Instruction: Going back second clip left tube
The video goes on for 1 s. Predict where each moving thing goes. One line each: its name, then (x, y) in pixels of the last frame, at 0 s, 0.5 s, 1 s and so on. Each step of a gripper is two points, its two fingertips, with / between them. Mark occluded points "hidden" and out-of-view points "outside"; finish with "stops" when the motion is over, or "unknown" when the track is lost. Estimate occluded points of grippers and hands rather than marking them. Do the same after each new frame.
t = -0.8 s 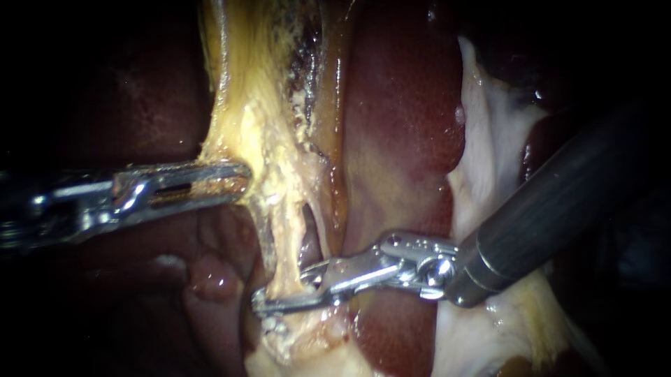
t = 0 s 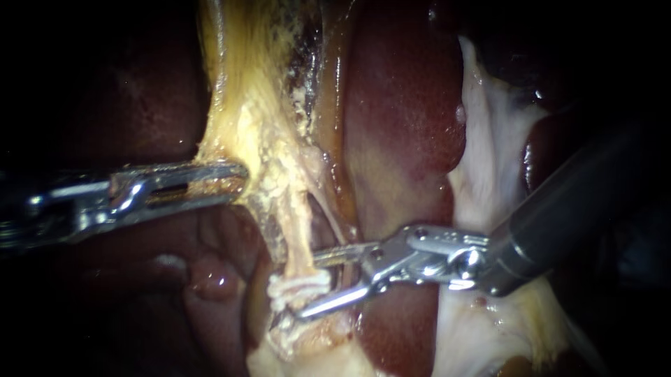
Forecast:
left gripper: (246, 170)/(244, 194) (244, 169)/(242, 193) (261, 163)/(259, 186)
right gripper: (285, 263)/(298, 315) (361, 212)/(370, 275) (394, 183)/(403, 255)

